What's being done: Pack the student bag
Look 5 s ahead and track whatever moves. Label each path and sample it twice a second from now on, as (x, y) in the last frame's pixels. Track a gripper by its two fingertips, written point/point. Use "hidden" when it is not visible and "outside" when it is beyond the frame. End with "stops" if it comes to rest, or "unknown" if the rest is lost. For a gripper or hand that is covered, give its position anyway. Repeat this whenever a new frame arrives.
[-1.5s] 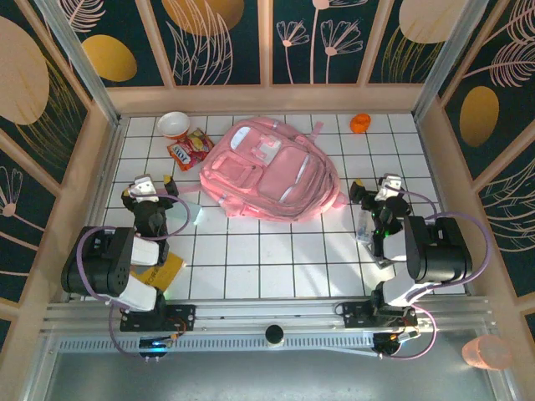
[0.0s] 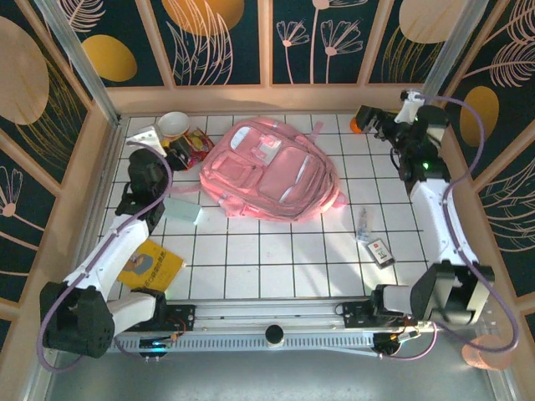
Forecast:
pink backpack: (270, 170) (271, 178) (272, 186) (273, 193) (274, 193) (274, 194) (275, 194) (274, 194) (274, 194) (270, 192) (265, 192)
robot's left gripper: (166, 142)/(180, 137) (213, 178)/(221, 175) (220, 179)/(227, 176) (222, 165)/(230, 161) (224, 206)/(230, 203) (226, 195)/(233, 192) (254, 172)/(264, 179) (297, 210)/(300, 227) (291, 206)/(295, 224) (289, 214)/(289, 215) (267, 188)/(267, 189)
robot's right gripper: (362, 109)/(389, 114) (312, 154)/(326, 160) (300, 193)/(313, 199) (295, 183)/(310, 192) (312, 205)/(324, 212) (298, 212)/(313, 220) (332, 178)/(346, 188) (330, 187)/(344, 197) (330, 187)/(344, 197) (330, 188)/(345, 195) (326, 194)/(342, 186)

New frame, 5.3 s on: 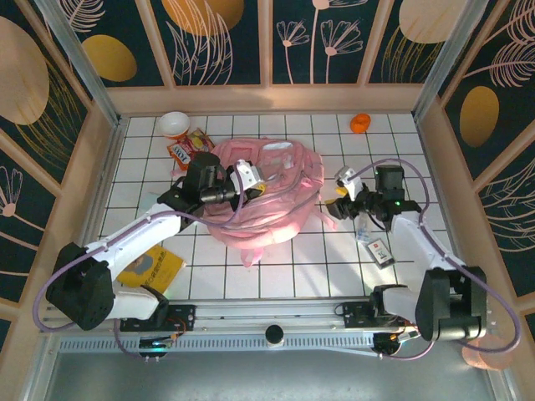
pink backpack: (264, 192) (265, 193) (265, 193) (265, 193) (266, 189) (263, 178) (265, 173) (267, 172) (268, 176) stops
robot's left gripper: (264, 183)/(264, 184) (265, 182)/(265, 182) (265, 179)/(265, 179) (265, 179)/(266, 180) (263, 168)/(264, 169) (272, 156)/(273, 156) (283, 149)/(283, 149) (288, 150)/(288, 151) (279, 154)/(279, 155) (285, 160)/(285, 161) (288, 161)/(288, 161)
robot's right gripper: (325, 203)/(335, 191) (319, 204)/(324, 193) (315, 203)/(317, 196) (320, 196)/(320, 196) (320, 193)/(320, 192) (308, 197)/(308, 197) (298, 198)/(298, 198) (281, 200)/(290, 204) (313, 184)/(321, 199) (299, 177)/(305, 191) (295, 174)/(297, 182)

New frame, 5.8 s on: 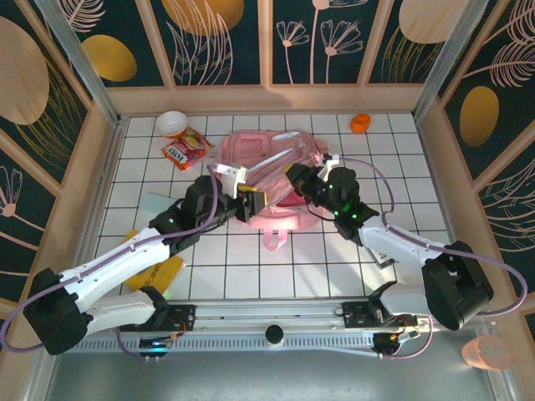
robot's left gripper: (256, 190)/(265, 193) (263, 211)/(272, 213) (268, 210)/(270, 211) (272, 212)/(272, 212) (270, 214)/(270, 214) (267, 212)/(267, 212) (254, 212)/(254, 212) (254, 203)/(254, 203) (255, 200)/(255, 200) (261, 199)/(261, 199) (261, 195)/(261, 195)
robot's right gripper: (285, 169)/(285, 170) (281, 169)/(282, 170) (278, 170)/(278, 170) (277, 170)/(278, 171) (274, 175)/(275, 176) (272, 176)/(272, 176) (275, 181)/(276, 181) (289, 171)/(290, 172) (285, 168)/(291, 175) (281, 174)/(283, 178) (291, 169)/(292, 170)

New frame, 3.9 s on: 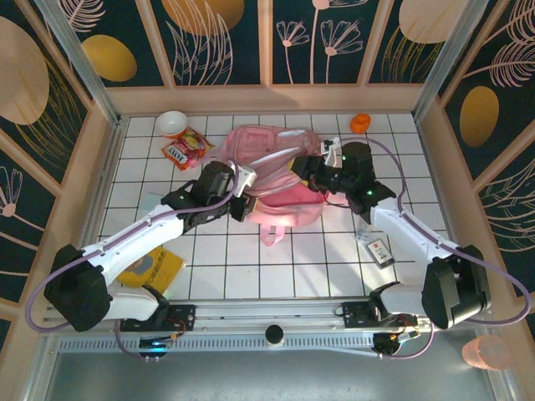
pink backpack: (275, 175) (278, 174) (280, 173) (282, 174) (282, 177) (282, 179) (284, 181) (283, 179) (282, 176) (282, 172) (280, 170)
robot's left gripper: (254, 201)/(254, 201) (261, 199)/(261, 199) (260, 197)/(260, 197) (265, 192)/(265, 192) (269, 207)/(269, 207) (254, 206)/(254, 206) (235, 197)/(246, 202) (229, 194)/(249, 208) (235, 183)/(253, 207) (251, 187)/(251, 187) (250, 178)/(256, 185)
robot's right gripper: (288, 166)/(293, 172) (279, 172)/(284, 180) (291, 172)/(292, 173) (283, 170)/(284, 171) (281, 180)/(282, 180) (285, 181)/(286, 181) (290, 164)/(291, 165) (288, 159)/(288, 160) (286, 162)/(286, 162) (282, 155)/(287, 164) (278, 163)/(279, 163)

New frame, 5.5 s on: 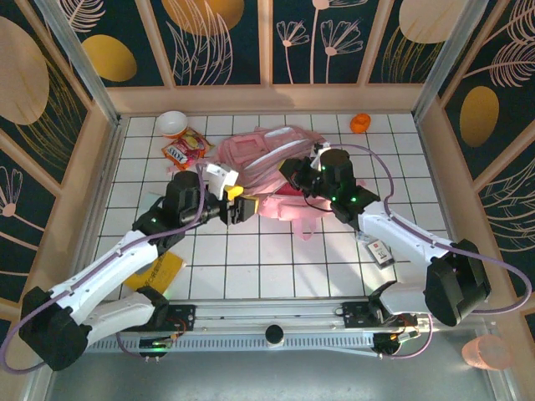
pink backpack: (280, 171) (279, 171) (281, 176) (283, 180) (283, 186) (285, 183) (285, 178) stops
yellow book: (145, 261) (145, 261) (145, 261) (145, 261) (145, 261) (145, 261) (145, 261) (145, 261) (145, 261) (158, 256) (182, 242)
robot's left gripper: (243, 190)/(257, 200) (253, 201)/(267, 206) (265, 202)/(265, 202) (240, 198)/(240, 198) (224, 183)/(224, 183) (220, 168)/(224, 167) (196, 165)/(214, 159) (160, 201)/(183, 181) (149, 247)/(166, 221) (169, 245)/(183, 223) (205, 222)/(223, 205)
robot's right gripper: (278, 167)/(279, 168) (274, 166)/(274, 167) (273, 166)/(274, 166) (280, 155)/(281, 156) (286, 149)/(287, 150) (289, 145)/(290, 146) (285, 149)/(288, 152) (286, 190)/(303, 203) (293, 216)/(313, 227) (290, 209)/(309, 219) (273, 194)/(288, 201)

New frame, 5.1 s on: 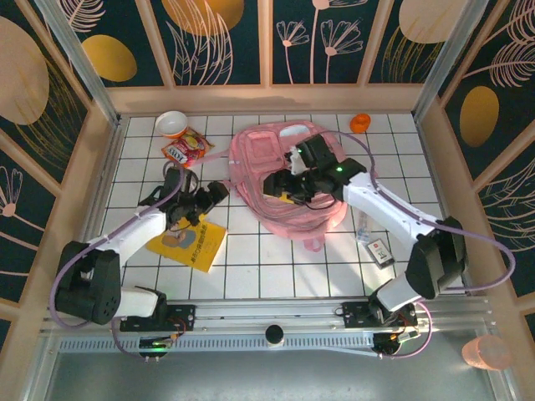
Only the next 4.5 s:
yellow book: (186, 239) (187, 239) (191, 233) (196, 233) (196, 233) (195, 229) (190, 223) (176, 217) (178, 191) (225, 152)
light blue pencil case: (176, 201) (177, 200) (183, 194) (186, 191) (186, 191) (188, 188) (191, 184) stops
robot's left gripper: (207, 212)/(225, 195) (168, 241)/(180, 217) (174, 247)/(187, 226) (175, 225)/(190, 206) (175, 256)/(185, 239) (181, 250)/(188, 237) (187, 233)/(193, 220) (181, 233)/(183, 230) (164, 194)/(167, 192) (219, 154)/(222, 154)
robot's right gripper: (264, 193)/(279, 198) (227, 208)/(239, 204) (220, 230)/(228, 225) (227, 221)/(239, 218) (216, 230)/(226, 226) (222, 229)/(225, 228) (217, 232)/(219, 231) (216, 228)/(222, 228) (235, 170)/(243, 172) (273, 142)/(284, 140)

